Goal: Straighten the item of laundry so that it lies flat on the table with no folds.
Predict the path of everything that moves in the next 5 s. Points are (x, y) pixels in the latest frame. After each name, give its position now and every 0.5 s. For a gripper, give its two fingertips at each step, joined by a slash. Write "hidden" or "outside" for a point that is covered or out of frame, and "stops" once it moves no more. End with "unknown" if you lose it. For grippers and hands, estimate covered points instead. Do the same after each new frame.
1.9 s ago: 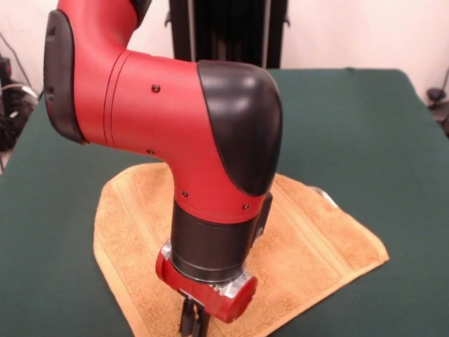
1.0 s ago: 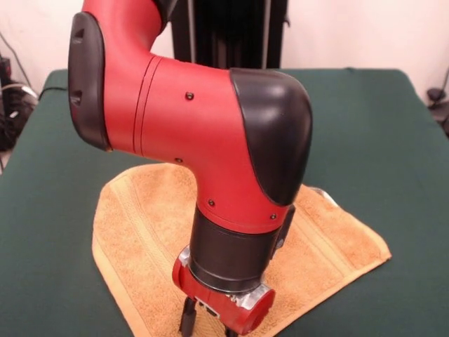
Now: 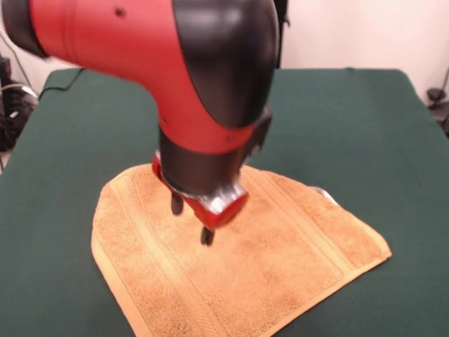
gripper: (206, 250)/(185, 228) (189, 198)/(168, 174) (202, 112)/(183, 90) outside outside (133, 2)/outside (136, 19)/(130, 7) (135, 27)/(126, 15) (141, 34)/(129, 22) (136, 66)/(123, 52) (144, 110)/(130, 96)

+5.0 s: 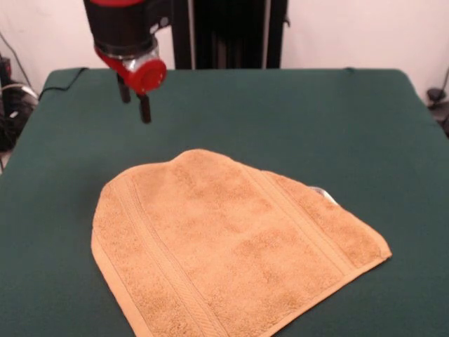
gripper: (145, 124)/(131, 109) (145, 164)/(130, 148) (135, 171)/(120, 154) (121, 180)/(107, 161) (122, 191)/(107, 172) (137, 207)/(122, 188) (139, 212)/(124, 193) (136, 213)/(124, 198) (129, 211)/(129, 211) (129, 212)/(129, 212) (126, 210)/(126, 210)

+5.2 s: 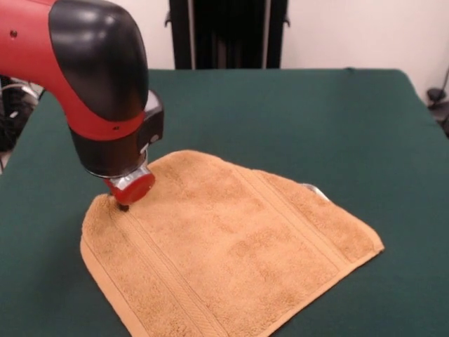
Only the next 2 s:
orange towel: (217, 248) (187, 241) (158, 239) (152, 246) (152, 246)
gripper: (121, 207)/(121, 207) (81, 197)/(81, 197) (54, 194)/(54, 194) (61, 204)/(47, 183) (64, 201)/(50, 180)

